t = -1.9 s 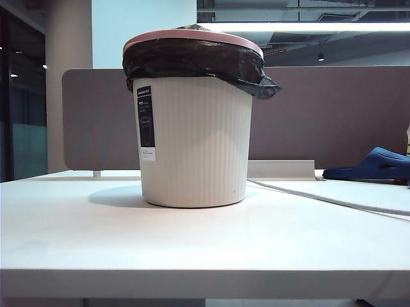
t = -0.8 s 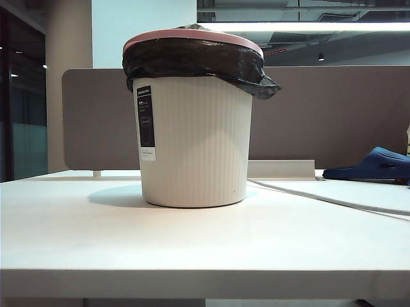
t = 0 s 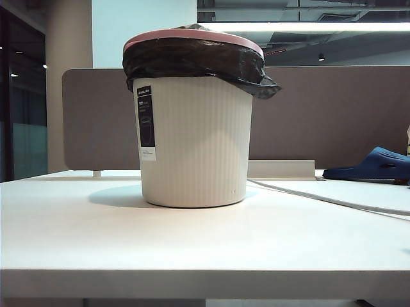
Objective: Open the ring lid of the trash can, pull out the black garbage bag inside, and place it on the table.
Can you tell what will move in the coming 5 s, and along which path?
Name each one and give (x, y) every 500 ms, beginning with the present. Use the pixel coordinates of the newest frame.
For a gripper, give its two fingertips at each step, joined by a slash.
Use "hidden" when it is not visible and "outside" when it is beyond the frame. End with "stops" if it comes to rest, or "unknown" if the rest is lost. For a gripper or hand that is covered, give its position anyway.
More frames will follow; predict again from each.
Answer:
pink ring lid: (193, 49) (193, 49) (193, 49) (193, 49) (193, 49) (193, 49) (193, 48) (195, 38) (197, 32) (199, 29) (199, 29)
robot's left gripper: outside outside outside (108, 21)/(111, 6) (115, 44)/(117, 4) (130, 43)/(129, 4) (126, 41)/(125, 3) (127, 26)/outside outside outside outside
robot's right gripper: outside outside outside outside outside outside outside outside outside (162, 4)/(162, 4) outside

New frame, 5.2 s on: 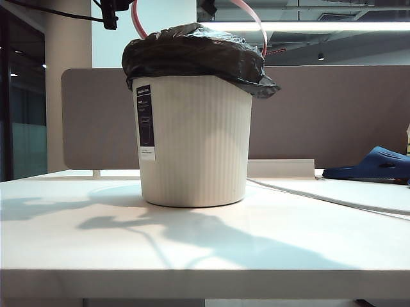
pink ring lid: (199, 29) (195, 42) (193, 50) (193, 50) (193, 50) (193, 50) (193, 49) (193, 46) (194, 41) (195, 37) (196, 35)
robot's left gripper: outside outside outside (124, 14)/outside (114, 41)/(121, 13) (116, 47)/(124, 21) (131, 47)/(137, 20) (132, 36)/(137, 9) (132, 23)/outside (132, 16)/outside (132, 8)/outside
robot's right gripper: outside outside outside outside outside outside outside outside outside (135, 17)/(135, 17) (143, 5)/(144, 4)

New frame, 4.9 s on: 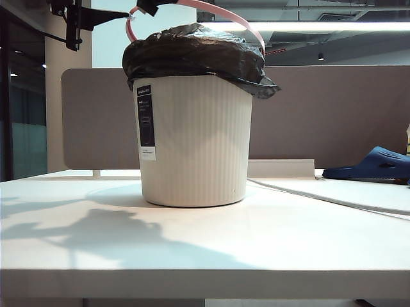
pink ring lid: (195, 36) (197, 33) (197, 32) (198, 30) (200, 26) (212, 17) (230, 13) (248, 25) (269, 44) stops
robot's left gripper: (132, 12)/outside outside outside outside outside outside outside outside outside outside (104, 57)/(110, 30)
robot's right gripper: (141, 5)/(141, 5) (140, 14)/(140, 13) (149, 16)/(149, 16) (158, 6)/(158, 5) outside outside outside outside outside outside outside

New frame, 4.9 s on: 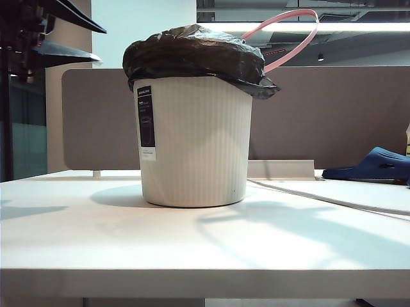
black garbage bag: (195, 96) (195, 96) (195, 96) (195, 96) (195, 96) (195, 96) (195, 95) (194, 91) (193, 88) (193, 86) (191, 84)
robot's left gripper: (99, 57)/(105, 30) (118, 62)/(125, 35) (114, 67)/(124, 42) (112, 73)/(122, 50) (112, 74)/(123, 51) (113, 74)/(123, 51) (114, 73)/(124, 50) (113, 74)/(123, 50) (116, 73)/(125, 47) (163, 56)/(171, 27) (173, 41)/(175, 31)
robot's right gripper: outside outside (264, 35)/(267, 42) (244, 63)/(248, 88) (235, 70)/(239, 98) (235, 75)/(238, 98) (239, 67)/(240, 79) (230, 69)/(230, 69) (220, 7)/(220, 7) (216, 9)/(216, 9) (210, 4)/(210, 4)

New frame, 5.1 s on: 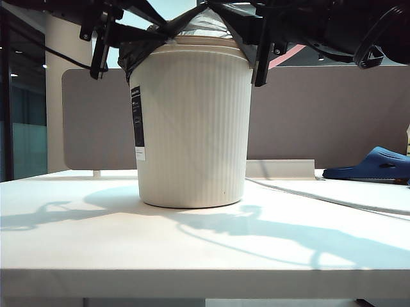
pink ring lid: (274, 41) (278, 39) (291, 35) stops
black garbage bag: (191, 84) (190, 80) (191, 75) (190, 74) (189, 73) (189, 73) (189, 73) (189, 72) (190, 71) stops
robot's left gripper: (174, 37)/(176, 29) (169, 4)/(169, 2) outside outside outside outside outside outside outside outside outside
robot's right gripper: (210, 3)/(210, 4) (208, 3)/(208, 3) outside outside outside outside outside/(235, 2) outside/(249, 32) outside/(242, 18) outside/(234, 34) (225, 6)/(228, 25)

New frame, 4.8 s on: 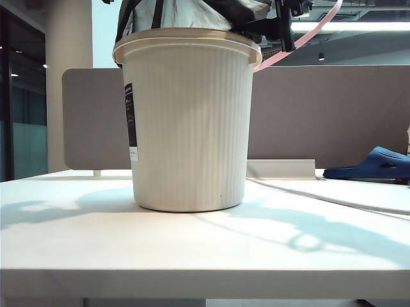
black garbage bag: (190, 69) (189, 67) (185, 58) (179, 40) (177, 20) (179, 7) (184, 2) (198, 1) (248, 3) (297, 2) (316, 1)
robot's right gripper: outside/(231, 30) (224, 8)/(224, 9) outside outside outside outside outside outside outside stops

